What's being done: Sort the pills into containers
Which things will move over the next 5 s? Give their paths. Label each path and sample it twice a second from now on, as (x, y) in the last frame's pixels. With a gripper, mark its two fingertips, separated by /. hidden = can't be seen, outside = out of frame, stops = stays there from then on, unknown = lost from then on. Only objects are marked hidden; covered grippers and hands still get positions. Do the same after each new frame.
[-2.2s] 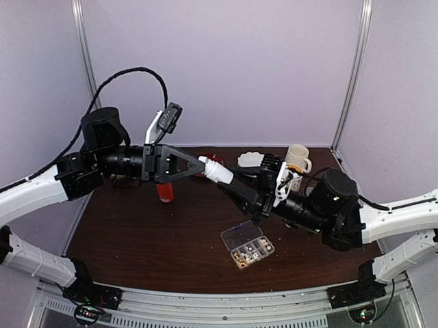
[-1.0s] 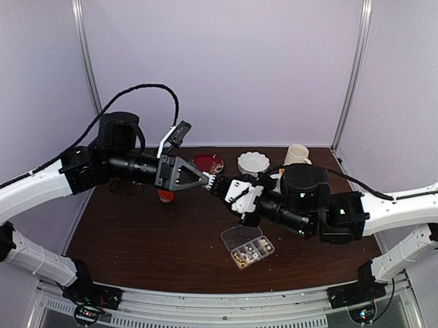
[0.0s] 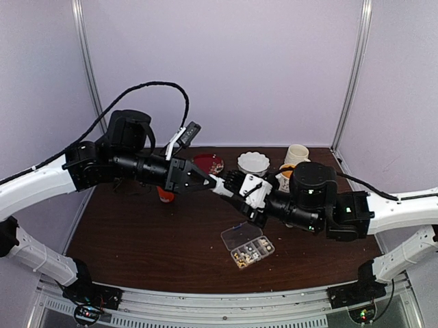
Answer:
small white pill bottle: (223, 187) (226, 191) (224, 200) (223, 195) (221, 191) (223, 185) (236, 175) (238, 177) (232, 186) (231, 183) (230, 188)
robot's left gripper: (213, 186)/(217, 187) (218, 191)/(221, 192) (220, 195)/(219, 202) (222, 205)/(217, 216) (220, 202)/(214, 212) (229, 171)/(218, 198) (192, 139)/(201, 187) (200, 151)/(213, 167) (220, 178)/(226, 181) (220, 180)/(223, 181) (218, 183)/(218, 191)
robot's right gripper: (221, 197)/(226, 184) (226, 201)/(231, 189) (225, 210)/(227, 200) (227, 222)/(226, 214) (227, 215)/(227, 210) (228, 190)/(228, 186) (244, 178)/(245, 170) (246, 181)/(249, 169) (235, 193)/(239, 180) (234, 192)/(238, 179) (232, 200)/(234, 187)

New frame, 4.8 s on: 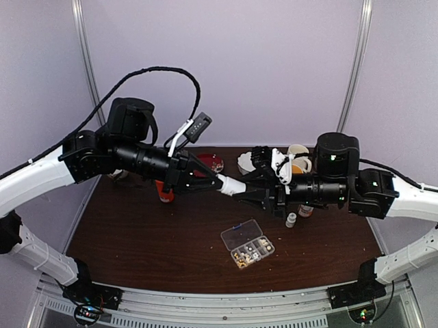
small white pill bottle: (231, 186) (227, 193) (228, 189) (222, 191) (197, 218) hidden (157, 224) stops
robot's left gripper: (219, 181)/(221, 185) (219, 184)/(216, 197) (220, 181)/(216, 191) (216, 179)/(212, 185) (189, 213)/(182, 220) (155, 217)/(150, 223) (152, 216)/(149, 222) (157, 210)/(149, 233) (164, 168)/(172, 198) (152, 162)/(177, 170) (169, 177)/(186, 182)
robot's right gripper: (233, 196)/(236, 183) (234, 202)/(234, 190) (234, 196)/(235, 187) (234, 194)/(235, 176) (252, 194)/(260, 166) (258, 200)/(267, 172) (263, 201)/(271, 173) (263, 202)/(271, 174) (263, 199)/(275, 173) (260, 215)/(276, 200) (265, 257)/(278, 246)

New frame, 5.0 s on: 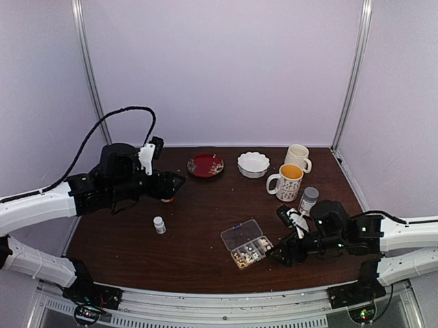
robot's left gripper: (167, 176)/(185, 180) (201, 199)/(212, 205) (213, 211)/(222, 216) (221, 222)/(224, 223) (228, 232)/(228, 232) (238, 236)/(239, 236) (234, 240)/(241, 244) (234, 240)/(241, 245) (235, 240)/(241, 245) (235, 240)/(241, 244) (238, 242)/(244, 245)
robot's right gripper: (266, 255)/(279, 244) (258, 269)/(269, 262) (267, 267)/(267, 267) (264, 263)/(264, 263) (263, 257)/(263, 257) (260, 254)/(260, 254) (258, 251)/(258, 251) (260, 249)/(261, 248) (250, 240)/(250, 240) (255, 252)/(255, 252) (259, 257)/(259, 257)

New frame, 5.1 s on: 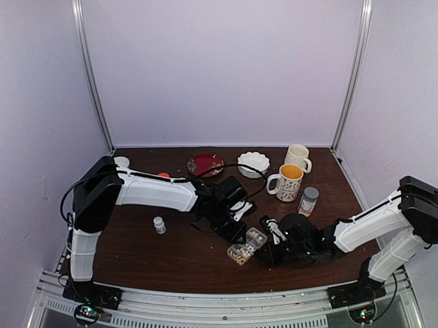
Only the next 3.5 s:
robot's left gripper: (239, 241)/(244, 244) (235, 237)/(242, 241) (196, 171)/(224, 182) (123, 152)/(152, 156) (88, 166)/(116, 167) (82, 170)/(108, 170) (88, 180)/(111, 182) (89, 175)/(113, 176)
robot's right gripper: (257, 255)/(257, 255) (262, 246)/(262, 246) (292, 191)/(316, 184) (315, 165)/(344, 159) (338, 166)/(364, 167) (329, 177)/(352, 178) (329, 172)/(352, 172) (329, 171)/(352, 172)

